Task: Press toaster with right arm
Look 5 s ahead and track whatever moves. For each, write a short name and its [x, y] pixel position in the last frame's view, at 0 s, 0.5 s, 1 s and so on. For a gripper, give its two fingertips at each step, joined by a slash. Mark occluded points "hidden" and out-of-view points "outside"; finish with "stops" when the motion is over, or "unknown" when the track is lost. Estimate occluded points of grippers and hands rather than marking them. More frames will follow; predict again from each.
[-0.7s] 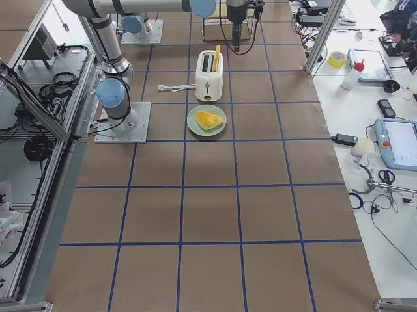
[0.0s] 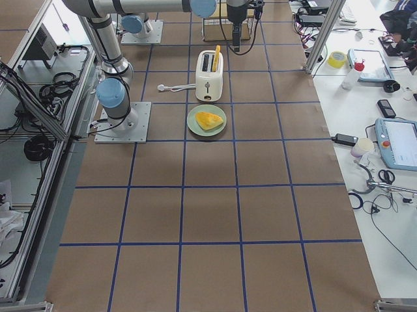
robot gripper: [236, 51]/[237, 51] [236, 52]/[237, 52] [233, 55]/[234, 55] [225, 61]/[226, 61] [220, 68]/[221, 68] [217, 77]/[218, 77] [215, 77]/[216, 77] [212, 76]/[214, 76] [210, 76]/[212, 76] stops

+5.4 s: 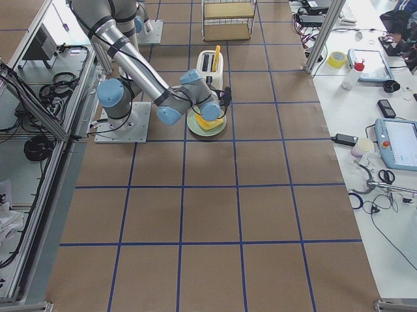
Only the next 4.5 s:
robot gripper: [208, 79]/[210, 79] [207, 81]/[209, 81] [207, 84]/[209, 84] [206, 86]/[208, 86] [205, 86]/[207, 86] [205, 85]/[207, 85] [215, 77]/[217, 77] [225, 68]/[226, 68] [228, 61]/[230, 61] [233, 55]/[234, 55]

